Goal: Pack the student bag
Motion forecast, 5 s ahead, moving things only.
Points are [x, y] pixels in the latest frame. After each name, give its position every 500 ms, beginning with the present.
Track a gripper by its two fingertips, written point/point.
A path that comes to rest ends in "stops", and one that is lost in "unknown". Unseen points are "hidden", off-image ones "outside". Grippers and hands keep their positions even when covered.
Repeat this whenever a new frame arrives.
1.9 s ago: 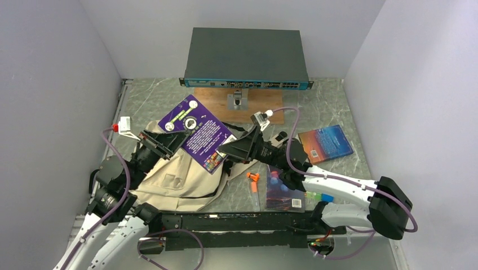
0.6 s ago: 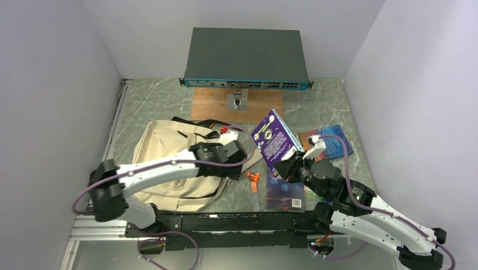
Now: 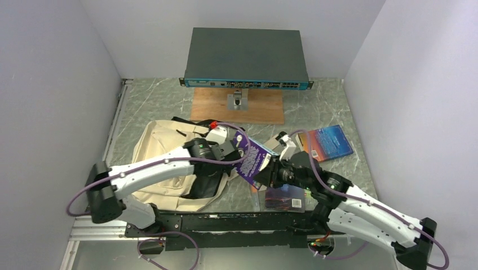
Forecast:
purple book: [252, 160] [218, 163] hidden hidden hidden hidden hidden hidden hidden hidden hidden
robot's left gripper: [200, 161]/[200, 161] [195, 153]/[195, 153] [192, 151]/[192, 151] [193, 155]/[193, 155] [194, 157]/[194, 157] [195, 158]/[195, 158] [198, 164]/[201, 165] [199, 165]/[220, 174] [248, 183]/[262, 192] [266, 184]/[275, 189] [269, 185]/[277, 189]
robot's right gripper: [254, 176]/[257, 176] [225, 176]/[227, 177] [191, 160]/[199, 165] [203, 170]/[208, 172] [196, 166]/[204, 168] [188, 163]/[193, 164] [241, 160]/[257, 160] [292, 165]/[309, 177] [289, 178]/[304, 189] stops

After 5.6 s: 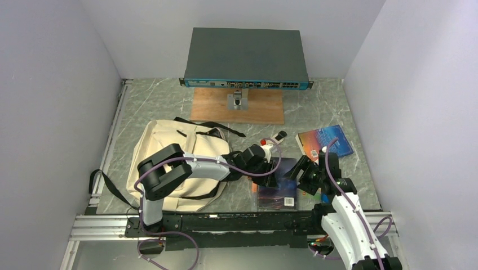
dark glossy book: [277, 183] [275, 182] [275, 180] [274, 178] [276, 174] [277, 175] [276, 175] [275, 167] [266, 156] [243, 149] [222, 134]
orange-capped highlighter: [254, 196] [245, 194] [244, 195] stops
robot's left gripper: [273, 186]/[277, 188] [271, 185]/[279, 189] [254, 189]/[269, 193] [256, 189]/[265, 191] [257, 190]/[263, 192] [263, 193]/[269, 195] [262, 192]/[269, 194] [251, 189]/[263, 193] [216, 145]/[232, 155] [191, 151]/[205, 148] [208, 145]/[212, 142]
robot's right gripper: [284, 175]/[297, 185] [282, 169]/[293, 179] [283, 181]/[295, 191] [282, 178]/[294, 187] [280, 163]/[289, 170] [274, 177]/[279, 180] [278, 177]/[283, 179] [275, 173]/[279, 173] [277, 155]/[278, 155] [256, 142]/[257, 142] [242, 128]/[242, 129]

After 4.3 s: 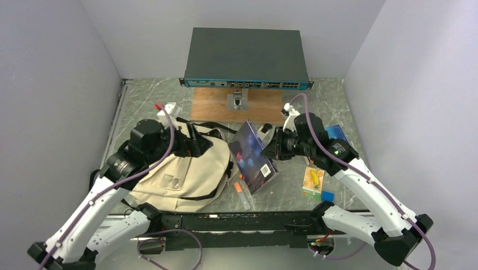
dark glossy book: [252, 156] [228, 138] [214, 132] [190, 130] [179, 124] [211, 119] [244, 145] [277, 146] [265, 162] [227, 172] [215, 171]
beige backpack: [181, 166] [181, 166] [181, 166] [181, 166] [181, 166] [181, 166] [181, 166] [181, 166] [181, 166] [166, 163] [169, 163]
small orange sharpener: [246, 178] [246, 178] [246, 178] [246, 178] [246, 178] [246, 178] [246, 178] [246, 178] [246, 178] [249, 195] [253, 200]
robot's left gripper: [194, 141]/[212, 143] [205, 155]/[213, 150] [212, 139]/[211, 138] [185, 137]/[185, 136] [171, 130]/[170, 130] [171, 156]/[181, 151] [186, 178]/[203, 173] [211, 171]/[233, 177] [207, 166]/[208, 166] [190, 157]/[190, 157] [198, 153]/[198, 153]
robot's right gripper: [263, 152]/[264, 152] [245, 131]/[245, 131] [238, 128]/[238, 129] [212, 138]/[212, 145] [191, 148]/[192, 149] [208, 139]/[210, 140] [259, 162]/[261, 161] [286, 163]/[290, 163] [276, 176]/[279, 176] [240, 179]/[243, 180] [237, 177]/[239, 177]

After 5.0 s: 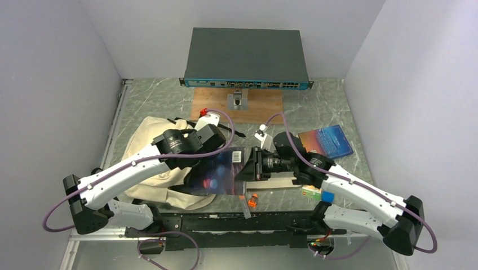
beige backpack: [170, 163] [176, 164] [178, 164] [178, 165] stops
robot's left gripper: [198, 152]/[198, 152] [201, 153]/[201, 153] [203, 153]/[203, 153] [197, 155]/[197, 155] [196, 156]/[196, 156] [194, 156]/[194, 156] [196, 158]/[196, 158] [205, 169]/[205, 169] [211, 172]/[214, 172] [209, 172]/[228, 179] [215, 166]/[232, 177]
robot's right gripper: [236, 178]/[238, 178] [224, 168]/[226, 169] [201, 163]/[203, 165] [190, 162]/[198, 165] [187, 168]/[190, 168] [195, 163]/[206, 163] [197, 167]/[207, 166] [223, 169]/[237, 166] [281, 146]/[300, 153] [329, 126]/[343, 141] [336, 125]/[351, 136]

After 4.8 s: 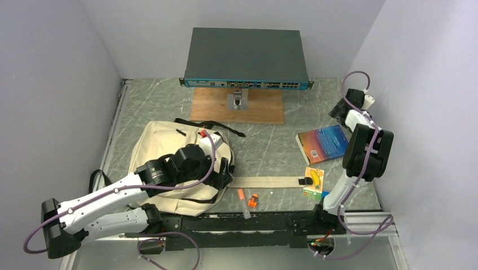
blue and orange book: [325, 144] [308, 148] [290, 152] [285, 153] [284, 153] [282, 153] [279, 153] [277, 153] [276, 152] [275, 151] [273, 149]
robot's left gripper: [214, 169]/[232, 179] [215, 166]/[232, 178] [235, 164]/[253, 176] [266, 153]/[281, 165] [259, 142]/[273, 151] [260, 139]/[274, 149] [260, 149]/[268, 154] [261, 150]/[267, 152] [266, 149]/[266, 149] [267, 146]/[267, 146] [271, 144]/[271, 144]
robot's right gripper: [337, 118]/[352, 130] [328, 126]/[341, 138] [296, 133]/[309, 145] [304, 148]/[316, 162] [294, 151]/[304, 162] [289, 152]/[298, 162] [285, 152]/[294, 162] [282, 151]/[292, 160] [282, 151]/[293, 160] [281, 153]/[289, 165] [281, 151]/[284, 162]

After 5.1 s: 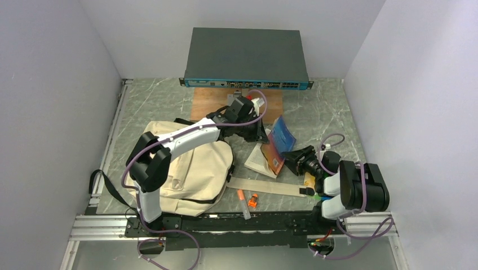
blue and orange book: [273, 148] [268, 147] [268, 146] [270, 145] [265, 140] [244, 134] [221, 151] [230, 170] [241, 166] [273, 161] [284, 159]
robot's left gripper: [269, 143]/[269, 143] [247, 145]/[264, 145] [261, 157]/[274, 179] [269, 147]/[276, 166] [271, 148]/[272, 152] [230, 129]/[234, 132] [203, 148]/[206, 151] [209, 158]/[211, 162] [208, 155]/[210, 159] [197, 160]/[217, 164] [218, 167]/[237, 177]
robot's right gripper: [282, 152]/[283, 159] [279, 150]/[279, 153] [281, 146]/[281, 149] [282, 149]/[283, 152] [284, 140]/[285, 144] [274, 122]/[288, 124] [250, 138]/[261, 128] [242, 159]/[239, 143] [244, 169]/[243, 166] [279, 152]/[284, 152] [291, 160]/[296, 161]

